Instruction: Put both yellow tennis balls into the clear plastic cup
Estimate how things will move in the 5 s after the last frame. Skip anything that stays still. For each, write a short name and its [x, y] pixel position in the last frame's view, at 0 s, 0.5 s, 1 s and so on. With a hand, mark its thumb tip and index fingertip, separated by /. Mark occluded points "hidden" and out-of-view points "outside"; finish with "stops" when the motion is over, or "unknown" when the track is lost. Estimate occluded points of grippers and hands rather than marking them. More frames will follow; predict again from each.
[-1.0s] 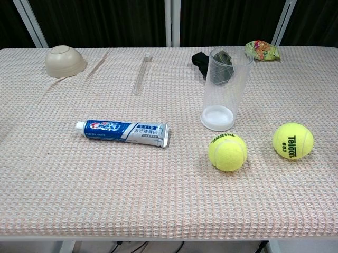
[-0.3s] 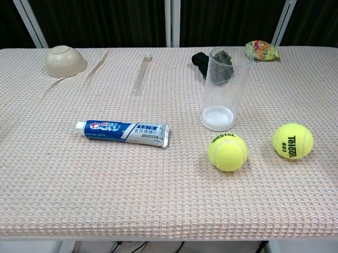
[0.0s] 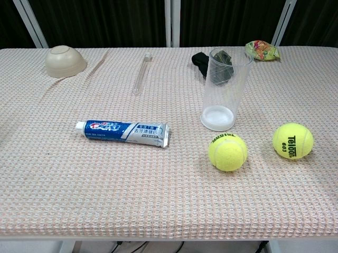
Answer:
yellow tennis ball: [293, 141] [293, 141] [293, 141] [299, 102] [282, 17] [240, 44] [220, 106] stops
black and silver robot hand: outside [326, 164]/[285, 109] [299, 162]/[264, 119] [299, 123]/[274, 92] [278, 44]/[257, 7] [245, 51]/[224, 16] [249, 59]/[221, 2] [265, 104]/[217, 25] [283, 153]/[232, 97] [258, 160]/[213, 115] [239, 164]/[198, 123]

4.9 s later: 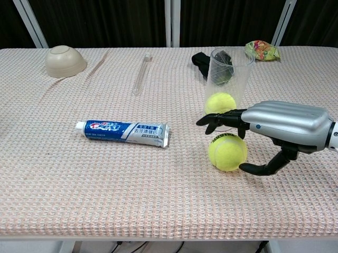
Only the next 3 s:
yellow tennis ball: [228, 152] [228, 137] [229, 61] [245, 19] [233, 51] [230, 70] [228, 82]
black and silver robot hand: [240, 167]/[197, 124] [238, 152]/[205, 122] [239, 81]/[205, 46] [249, 35]/[225, 1] [245, 56]/[222, 11] outside outside

